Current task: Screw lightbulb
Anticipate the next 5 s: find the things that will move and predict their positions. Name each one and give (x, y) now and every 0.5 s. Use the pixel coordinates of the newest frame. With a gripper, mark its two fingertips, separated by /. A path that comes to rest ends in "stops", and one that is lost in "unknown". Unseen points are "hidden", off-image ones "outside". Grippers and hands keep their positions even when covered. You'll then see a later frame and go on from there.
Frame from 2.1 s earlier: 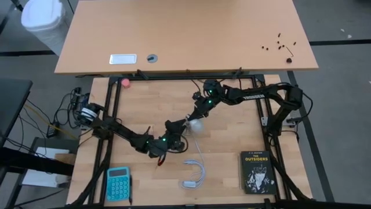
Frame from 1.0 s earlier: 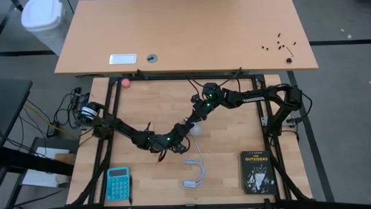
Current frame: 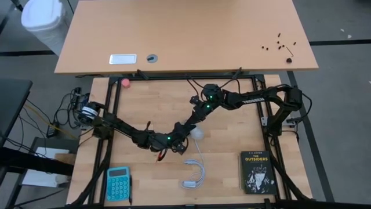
white light bulb: (195, 132) (194, 128) (192, 123) (191, 121) (189, 119) (189, 118) (190, 120) (190, 121) (188, 121) stops
robot's left gripper: (195, 125)/(194, 128) (193, 121)/(194, 127) (191, 116)/(195, 123) (195, 113)/(199, 120) (198, 117)/(202, 124) (188, 115)/(191, 122) (190, 117)/(193, 124) (192, 118)/(195, 124) (190, 118)/(194, 125) (187, 118)/(191, 123) (187, 118)/(192, 124)
robot's right gripper: (185, 125)/(186, 126) (185, 108)/(185, 109) (196, 101)/(194, 98) (205, 103)/(206, 96) (208, 109)/(210, 102) (209, 117)/(211, 111) (199, 121)/(202, 115) stops

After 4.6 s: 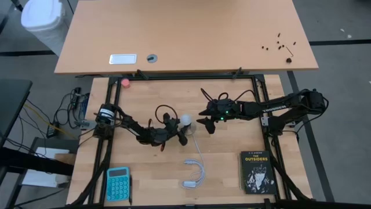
robot's left gripper: (187, 118)/(191, 124) (187, 118)/(192, 125) (188, 114)/(194, 122) (191, 115)/(196, 123) (192, 116)/(197, 125) (190, 115)/(196, 125) (186, 116)/(193, 126) (185, 119)/(193, 128) (179, 121)/(187, 130) (179, 124)/(187, 132) (180, 125)/(186, 134)
robot's right gripper: (197, 121)/(199, 115) (197, 121)/(199, 115) (197, 121)/(199, 115) (198, 123)/(200, 117) (198, 123)/(200, 117) (198, 123)/(200, 117) (198, 123)/(200, 117) (198, 123)/(200, 117) (200, 123)/(202, 117) (211, 122)/(213, 116) (213, 123)/(215, 117)

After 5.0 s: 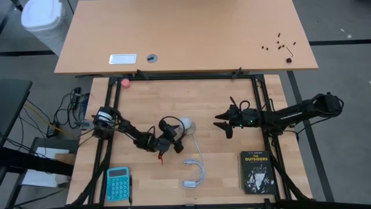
white light bulb: (185, 123) (185, 123) (186, 123) (186, 126) (181, 123) (178, 123) (175, 124) (173, 126) (165, 121) hidden hidden
round lamp socket with white cord: (187, 127) (187, 127) (191, 126) (192, 126) (189, 123) (189, 122) (191, 121) stops
robot's left gripper: (180, 125)/(186, 134) (177, 128)/(182, 136) (186, 127)/(190, 136) (188, 126)/(192, 135) (180, 120)/(185, 128) (180, 119)/(185, 128) (180, 119)/(185, 128) (180, 117)/(185, 126) (170, 109)/(178, 116) (162, 107)/(169, 114) (163, 118)/(171, 125)
robot's right gripper: (213, 123)/(215, 117) (210, 120)/(212, 114) (207, 124)/(208, 117) (207, 126)/(209, 119) (207, 125)/(209, 118) (207, 124)/(209, 118) (207, 124)/(209, 118) (207, 124)/(209, 118) (207, 126)/(209, 119) (207, 129)/(209, 121) (208, 130)/(209, 123)

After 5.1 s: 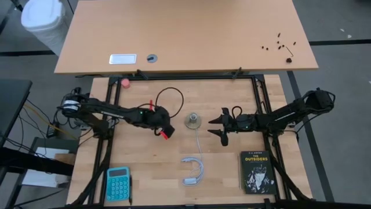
round lamp socket with white cord: (193, 121) (193, 121) (193, 121) (193, 121) (193, 121) (193, 121) (193, 121) (193, 121) (191, 121) (186, 121) (184, 121)
robot's left gripper: (162, 119)/(171, 127) (159, 121)/(168, 128) (158, 117)/(165, 126) (156, 119)/(164, 127) (160, 117)/(165, 127) (161, 118)/(164, 128) (166, 116)/(169, 126) (182, 110)/(184, 120) (182, 113)/(183, 124) (177, 114)/(178, 125) (174, 116)/(176, 127)
robot's right gripper: (208, 130)/(209, 123) (208, 130)/(209, 123) (208, 130)/(209, 123) (208, 131)/(209, 123) (208, 131)/(209, 123) (208, 131)/(209, 123) (208, 131)/(209, 123) (207, 126)/(209, 118) (198, 121)/(201, 115) (187, 124)/(189, 118) (189, 122)/(191, 116)

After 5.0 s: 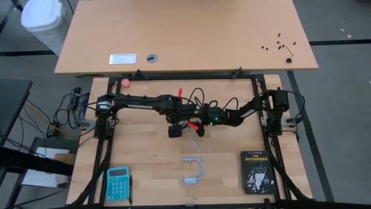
robot's left gripper: (174, 116)/(176, 127) (174, 116)/(176, 127) (174, 117)/(175, 127) (174, 116)/(175, 127) (173, 116)/(175, 126) (174, 116)/(176, 126) (174, 112)/(176, 123) (173, 113)/(175, 123) (172, 115)/(174, 125) (176, 113)/(178, 123) (180, 109)/(180, 119)
robot's right gripper: (189, 122)/(191, 116) (188, 121)/(190, 115) (187, 119)/(190, 113) (185, 118)/(189, 112) (183, 121)/(186, 114) (184, 123)/(186, 117) (183, 123)/(185, 117) (185, 113)/(188, 107) (181, 114)/(185, 108) (182, 118)/(185, 112) (182, 122)/(185, 115)

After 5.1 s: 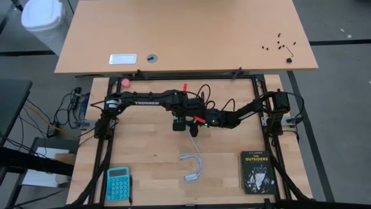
robot's left gripper: (180, 109)/(180, 119) (181, 109)/(180, 120) (181, 110)/(179, 121) (181, 111)/(178, 121) (183, 111)/(177, 120) (185, 110)/(178, 119) (181, 110)/(173, 118) (182, 111)/(173, 118) (183, 109)/(174, 115) (184, 112)/(175, 117) (187, 112)/(177, 117)
robot's right gripper: (182, 121)/(185, 115) (188, 120)/(191, 114) (191, 122)/(191, 115) (187, 123)/(185, 116) (183, 126)/(180, 119) (185, 126)/(182, 120) (181, 124)/(180, 118) stops

